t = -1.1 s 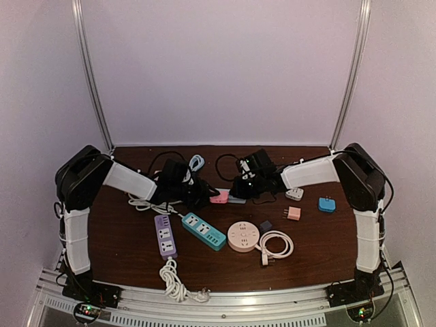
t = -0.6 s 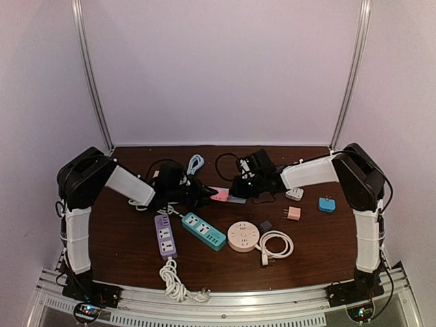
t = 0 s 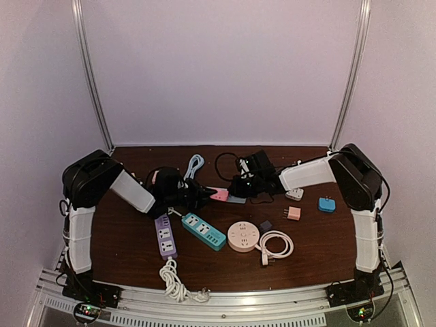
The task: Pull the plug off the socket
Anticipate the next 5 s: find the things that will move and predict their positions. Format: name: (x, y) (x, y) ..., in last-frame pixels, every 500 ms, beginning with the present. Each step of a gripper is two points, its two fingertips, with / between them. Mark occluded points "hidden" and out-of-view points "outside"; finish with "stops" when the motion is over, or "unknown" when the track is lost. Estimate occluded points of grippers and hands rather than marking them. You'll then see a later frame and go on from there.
pink flat plug adapter: (219, 195) (222, 179) (217, 177) (194, 184) (150, 194) (122, 222) (120, 228) (122, 228) (126, 228) (131, 230) (131, 230)
robot's left gripper: (216, 196)/(217, 192) (218, 181)/(218, 177) (213, 178)/(213, 175) (192, 185)/(193, 182) (142, 194)/(146, 193) (117, 219)/(121, 218) (116, 224)/(121, 224) (118, 223)/(127, 223) (125, 224)/(134, 225) (130, 223)/(139, 223) (132, 197)/(152, 197)
robot's right gripper: (228, 192)/(228, 192) (228, 191)/(228, 191) (229, 191)/(229, 191) (236, 179)/(238, 179) (246, 171)/(263, 172) (256, 173)/(279, 175) (260, 176)/(282, 178) (260, 175)/(283, 178) (260, 176)/(283, 178) (261, 178)/(284, 180) (270, 173)/(294, 175)

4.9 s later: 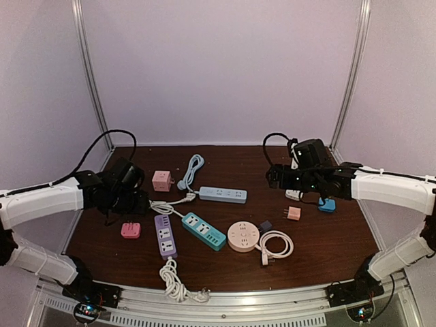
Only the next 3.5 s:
robot's left gripper: (133, 205)/(149, 205) (124, 171)/(150, 170) (108, 158)/(134, 157) (103, 162)/(128, 161) (88, 180)/(112, 177) (93, 182)/(116, 182) (96, 180)/(119, 181) (95, 180)/(119, 181)
robot's right gripper: (266, 175)/(290, 177) (292, 167)/(318, 169) (339, 162)/(362, 171) (343, 178)/(365, 185) (335, 175)/(358, 179) stops

